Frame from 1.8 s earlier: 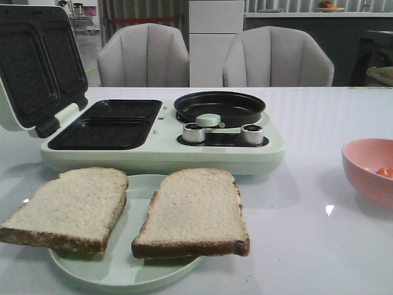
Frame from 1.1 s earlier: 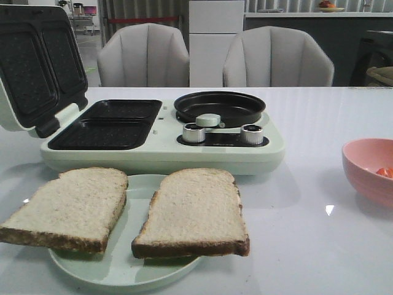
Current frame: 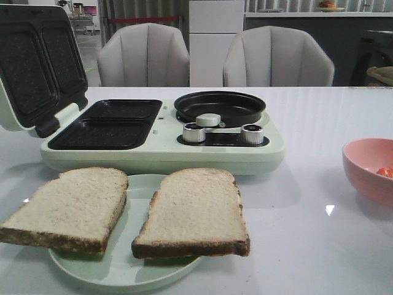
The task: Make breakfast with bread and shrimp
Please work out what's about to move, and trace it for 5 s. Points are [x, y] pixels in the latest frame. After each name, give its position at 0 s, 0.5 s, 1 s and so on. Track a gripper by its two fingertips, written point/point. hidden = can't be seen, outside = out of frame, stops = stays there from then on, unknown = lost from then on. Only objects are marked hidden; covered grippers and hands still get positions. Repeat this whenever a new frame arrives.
bread slice: [69, 209] [69, 209] [69, 209] [69, 209] [69, 209] [69, 209] [71, 209] [67, 178] [99, 86] [123, 24] [126, 63]
left gripper: outside outside outside outside [25, 190]/[20, 259] [34, 198]/[22, 264] [46, 208]/[41, 241] [36, 166]/[35, 183] [67, 74]/[67, 88] [91, 12]/[93, 24] [109, 50]/[108, 64]

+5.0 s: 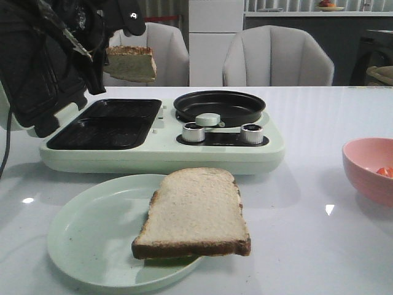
bread slice: [126, 63] [123, 76] [121, 89] [124, 95] [126, 100] stops
left gripper: [109, 50]/[108, 65] [107, 64]/[105, 85] [106, 79]/[101, 109] [110, 87]/[100, 123] [109, 85]/[99, 125] [95, 56]/[97, 103] [24, 85]/[40, 148] outside outside outside outside

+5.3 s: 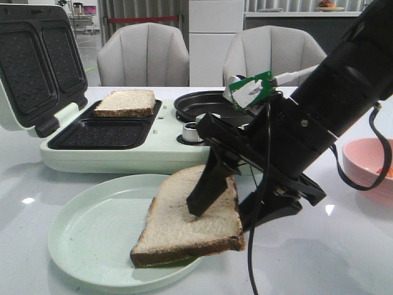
bread slice: [191, 217] [190, 177] [142, 147] [95, 117] [91, 118] [96, 126] stops
right gripper: [192, 209]/[233, 229] [200, 164]/[220, 176] [150, 135]/[170, 148] [101, 106]/[119, 120] [126, 64]/[149, 74] [166, 19]/[196, 24] [266, 16]/[301, 16] outside outside outside outside

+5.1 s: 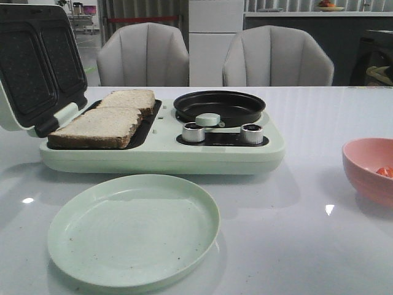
mint green sandwich maker lid: [38, 69] [38, 69] [56, 68] [84, 90] [106, 108] stops
pink bowl: [383, 171] [383, 171] [383, 171] [383, 171] [383, 171] [383, 171] [383, 171] [383, 171] [382, 170] [367, 140] [308, 34]
orange shrimp: [383, 174] [383, 174] [383, 174] [383, 174] [383, 174] [383, 174] [383, 174] [383, 174] [382, 173] [363, 145] [311, 58]
orange shrimp: [391, 173] [391, 173] [391, 173] [391, 173] [391, 173] [391, 173] [391, 173] [391, 173] [391, 172] [377, 144] [330, 54]
left gripper: outside outside [14, 14]/[12, 23] [53, 10]/[43, 27] [84, 7]/[69, 29] outside outside outside outside outside outside

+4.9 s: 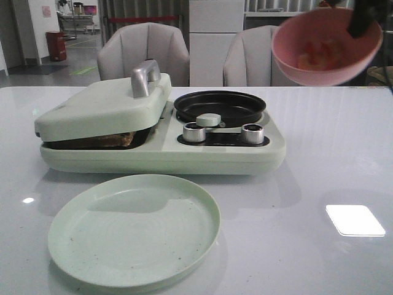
pink bowl: [327, 47] [260, 19] [234, 23] [242, 21] [246, 24] [249, 32] [336, 43] [385, 142] [375, 169] stops
orange shrimp: [311, 58] hidden [224, 72] [216, 113] [219, 117] stops
orange shrimp: [330, 54] hidden [236, 43] [237, 53] [238, 73] [232, 116] stops
right gripper: [354, 33]/[376, 36] outside [214, 28]/[205, 20] [221, 30]/[210, 23] [221, 31]/[212, 24] [225, 33]/[220, 26] [367, 17]/[381, 17] outside outside outside outside

